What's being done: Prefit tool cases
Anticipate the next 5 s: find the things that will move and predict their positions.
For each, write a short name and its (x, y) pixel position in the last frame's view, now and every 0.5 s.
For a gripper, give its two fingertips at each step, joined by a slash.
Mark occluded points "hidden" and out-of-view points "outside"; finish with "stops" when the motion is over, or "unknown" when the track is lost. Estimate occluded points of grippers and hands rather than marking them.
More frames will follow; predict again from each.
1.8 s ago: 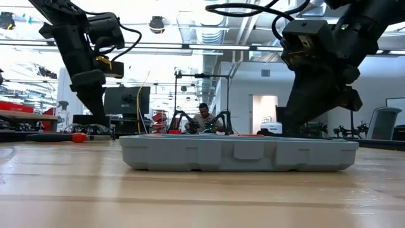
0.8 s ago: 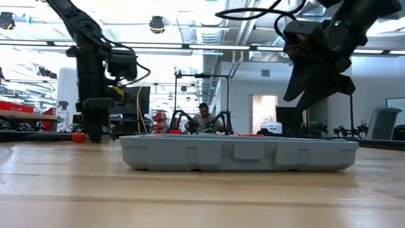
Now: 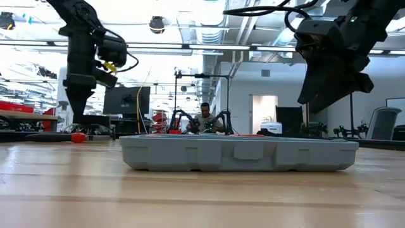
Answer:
gray plastic tool case: (239, 153) (239, 153) (239, 153) (239, 153) (239, 153) (239, 153) (237, 153) (232, 153) (231, 153) (231, 153) (213, 152)
red and black pliers: (67, 137) (67, 137) (68, 137) (81, 131) (110, 110) (155, 102) (196, 119) (199, 126) (198, 132) (198, 132) (184, 132)
left gripper: (78, 120)/(77, 119) (72, 134)/(69, 132) (65, 142)/(65, 139) (78, 135)/(78, 132) (102, 116)/(101, 113) (147, 111)/(145, 108) (194, 128)/(191, 126) (192, 132)/(189, 130) (192, 130)/(187, 128) (174, 122)/(165, 120) (170, 124)/(159, 122)
right gripper: (299, 103)/(312, 113) (306, 104)/(320, 114) (311, 106)/(326, 115) (328, 103)/(341, 110) (349, 100)/(361, 108) (348, 106)/(360, 117) (346, 105)/(357, 115) (339, 101)/(350, 112) (309, 90)/(318, 101) (252, 103)/(258, 109) (213, 125)/(218, 131)

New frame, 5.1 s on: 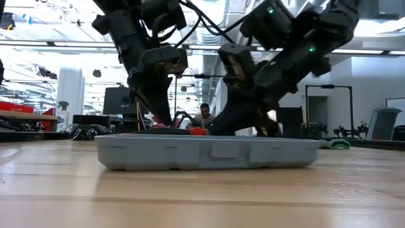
gray plastic tool case: (208, 152) (203, 152) (198, 152) (198, 151) (198, 151) (199, 151) (199, 151) (217, 152) (213, 153) (212, 153) (207, 153)
left gripper: (170, 125)/(158, 123) (184, 124)/(166, 124) (198, 123)/(173, 126) (197, 131)/(175, 128) (190, 133)/(171, 128) (192, 105)/(171, 102) (144, 118)/(118, 116) (130, 134)/(102, 130) (153, 134)/(127, 131) (156, 125)/(132, 122) (157, 120)/(136, 117)
right gripper: (206, 130)/(211, 136) (205, 131)/(211, 136) (204, 132)/(210, 136) (203, 132)/(208, 136) (204, 129)/(209, 134) (196, 100)/(200, 102) (185, 55)/(187, 58) (158, 26)/(159, 30) (160, 51)/(161, 54) (165, 72)/(167, 75) (162, 78)/(163, 83)

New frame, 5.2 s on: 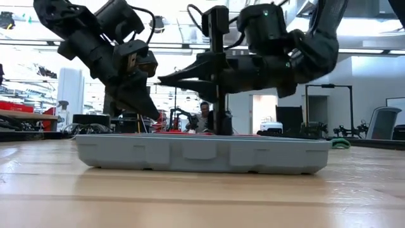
gray plastic tool case: (203, 153) (175, 152) (171, 152) (171, 152) (171, 152) (172, 152) (173, 152) (169, 152) (168, 149) (182, 149) (189, 150)
red and black pliers: (173, 134) (155, 134) (153, 134) (153, 134) (153, 134) (150, 133) (147, 132) (139, 132) (132, 131) (139, 132) (144, 134)
left gripper: (158, 119)/(139, 117) (151, 124)/(138, 119) (146, 122)/(134, 118) (145, 122)/(134, 118) (147, 120)/(135, 118) (137, 126)/(127, 124) (128, 132)/(119, 130) (112, 136)/(105, 134) (99, 135)/(92, 133) (107, 135)/(99, 133) (115, 133)/(104, 131)
right gripper: (158, 78)/(159, 84) (134, 81)/(135, 86) (194, 49)/(197, 53) (273, 68)/(277, 72) (243, 92)/(247, 96) (243, 121)/(252, 126) (244, 151)/(257, 157) (248, 165)/(262, 170) (258, 148)/(270, 152) (270, 137)/(279, 140) (261, 141)/(268, 145)

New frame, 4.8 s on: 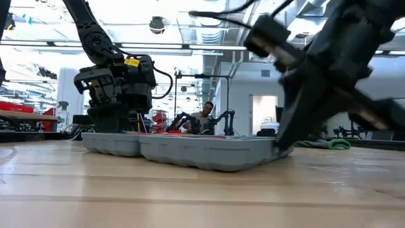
gray plastic tool case: (189, 150) (191, 150) (193, 150) (206, 151) (221, 151) (259, 154) (266, 154) (273, 154) (286, 154) (291, 155) (293, 155)
red and black pliers: (142, 134) (145, 134) (148, 134) (160, 134) (173, 134) (193, 134) (200, 134) (208, 134) (219, 135) stops
left gripper: (114, 137)/(106, 135) (116, 126)/(101, 125) (118, 116)/(96, 115) (124, 125)/(99, 122) (131, 139)/(105, 134) (146, 142)/(120, 136) stops
right gripper: (275, 147)/(282, 151) (242, 132)/(248, 135) (208, 116)/(214, 119) (186, 114)/(191, 117) (166, 115)/(171, 119) (182, 125)/(189, 129) (183, 126)/(190, 129) (184, 126)/(191, 129) (200, 130)/(206, 132) (208, 132)/(214, 133) (215, 114)/(222, 116)

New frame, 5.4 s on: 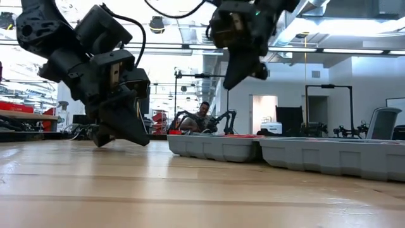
gray plastic tool case: (297, 156) (297, 156) (297, 156) (301, 156) (304, 156) (304, 156) (304, 156) (280, 155) (242, 151) (225, 149) (232, 151)
red and black pliers: (226, 136) (226, 136) (226, 136) (230, 136) (233, 136) (233, 136) (233, 136) (213, 136) (185, 131) (172, 131) (174, 134)
left gripper: (147, 144)/(123, 137) (169, 129)/(147, 125) (155, 142)/(135, 137) (158, 141)/(137, 136) (161, 139)/(141, 134) (166, 132)/(147, 129) (165, 139)/(149, 135) (170, 139)/(159, 136) (153, 135)/(145, 132) (144, 134)/(136, 132) (140, 138)/(133, 136)
right gripper: (223, 86)/(228, 90) (252, 107)/(257, 110) (225, 131)/(229, 133) (237, 100)/(242, 103) (247, 75)/(252, 79) outside outside (375, 151)/(389, 156) (341, 144)/(353, 148) (310, 134)/(318, 138) (291, 115)/(297, 119)

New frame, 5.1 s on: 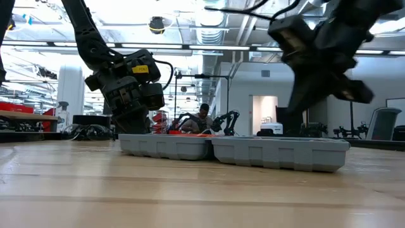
gray plastic tool case: (233, 151) (224, 152) (215, 152) (220, 153) (204, 155) (198, 156) (193, 155) (187, 154) (184, 153) (192, 149) (190, 135)
red and black pliers: (174, 134) (167, 134) (160, 134) (156, 134) (137, 134) (131, 134) (129, 134) (128, 134) (126, 133) (129, 123) (135, 95)
left gripper: (140, 139)/(133, 137) (140, 139)/(133, 137) (140, 139)/(133, 137) (133, 140)/(125, 137) (116, 138)/(109, 135) (123, 134)/(115, 130) (115, 137)/(106, 133) (107, 140)/(96, 136) (105, 137)/(94, 134) (104, 122)/(93, 119) (103, 81)/(92, 78)
right gripper: (287, 111)/(293, 115) (316, 113)/(324, 116) (345, 115)/(355, 118) (328, 145)/(340, 149) (324, 154)/(337, 160) (320, 145)/(333, 150) (314, 145)/(328, 151) (308, 146)/(322, 151) (303, 144)/(317, 149) (310, 143)/(325, 149) (303, 142)/(317, 147)

